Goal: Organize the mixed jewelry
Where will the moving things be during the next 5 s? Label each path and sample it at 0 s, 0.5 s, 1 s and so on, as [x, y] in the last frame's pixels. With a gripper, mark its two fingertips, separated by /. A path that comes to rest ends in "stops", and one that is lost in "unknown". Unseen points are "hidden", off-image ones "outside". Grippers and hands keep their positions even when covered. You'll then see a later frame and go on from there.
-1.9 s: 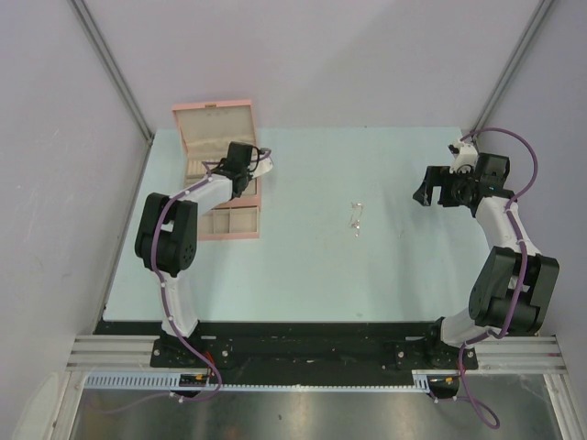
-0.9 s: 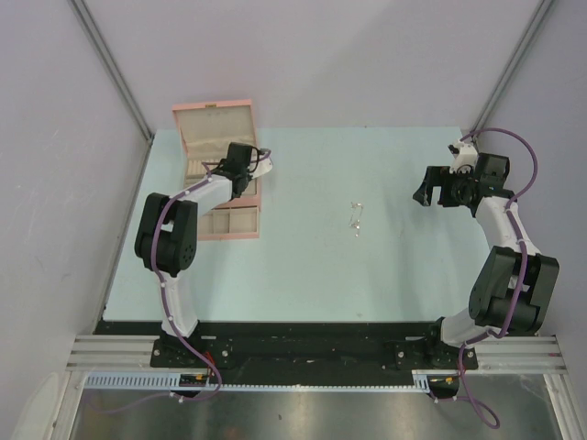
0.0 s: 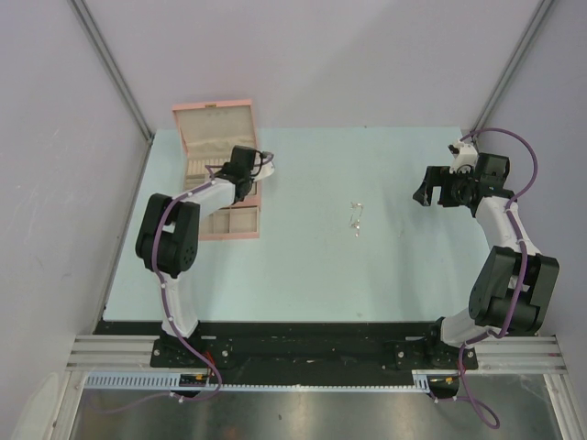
robot's left gripper: [222, 177]/[222, 177] [225, 177]/[225, 177] [224, 175]/[225, 178] [224, 173]/[226, 178] [228, 169]/[231, 174] [276, 175]/[279, 180] [307, 180]/[309, 183] [309, 191]/[312, 194] [306, 197]/[309, 200] stops
robot's right gripper: [415, 195]/[441, 194] [415, 195]/[441, 194] [415, 195]/[441, 195] [415, 195]/[441, 195] [416, 195]/[442, 195] [417, 195]/[443, 195] [411, 199]/[433, 195] [395, 228]/[407, 224] [394, 237]/[400, 234] stops

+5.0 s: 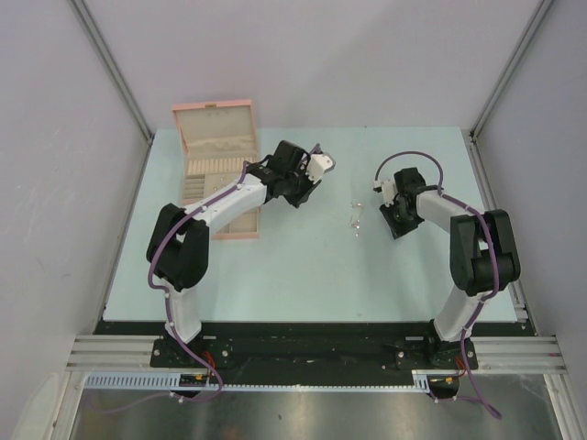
robot's left gripper: [304, 197]/[307, 200] [303, 197]/[306, 199] [302, 200]/[305, 203] [307, 209]/[309, 212] [328, 201]/[330, 205] [342, 198]/[344, 203] [342, 197]/[349, 216] [349, 203]/[354, 217] [355, 209]/[358, 219] stops
robot's right gripper: [394, 236]/[399, 234] [393, 234]/[394, 233] [388, 233]/[388, 233] [376, 219]/[376, 219] [359, 209]/[359, 209] [355, 212]/[355, 212] [361, 207]/[361, 207] [361, 206]/[361, 206] [357, 207]/[357, 207] stops

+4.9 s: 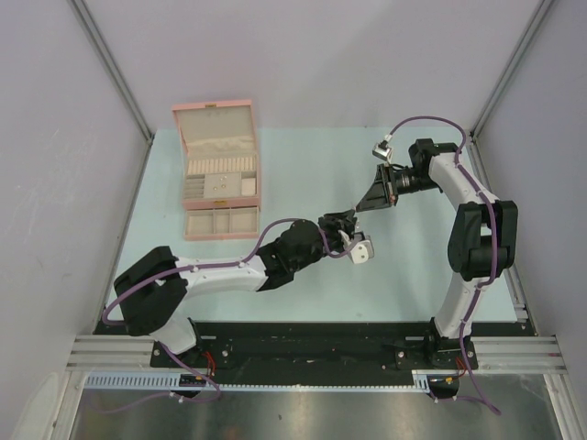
robot's left gripper: [355, 212]/[357, 217] [355, 211]/[357, 216] [352, 213]/[354, 219] [351, 211]/[353, 216] [351, 210]/[353, 215] [351, 210]/[353, 215] [352, 212]/[352, 213] [352, 213]/[352, 213] [352, 214]/[352, 214] [343, 217]/[343, 217] [317, 200]/[317, 200]
robot's right gripper: [356, 208]/[356, 208] [355, 210]/[355, 210] [355, 210]/[355, 210] [354, 211]/[354, 211] [354, 211]/[354, 211] [353, 212]/[353, 212] [353, 213]/[353, 213] [354, 213]/[354, 213] [356, 212]/[357, 212] [364, 207]/[365, 208] [370, 203]/[370, 204]

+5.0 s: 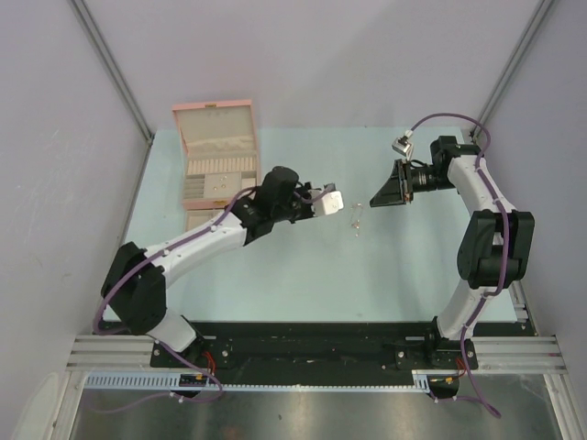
robot's left gripper: [313, 200]/[313, 200] [271, 169]/[271, 169] [246, 177]/[246, 177] [231, 177]/[231, 177] [224, 174]/[224, 174] [223, 173]/[223, 173] [232, 177]/[232, 177] stops

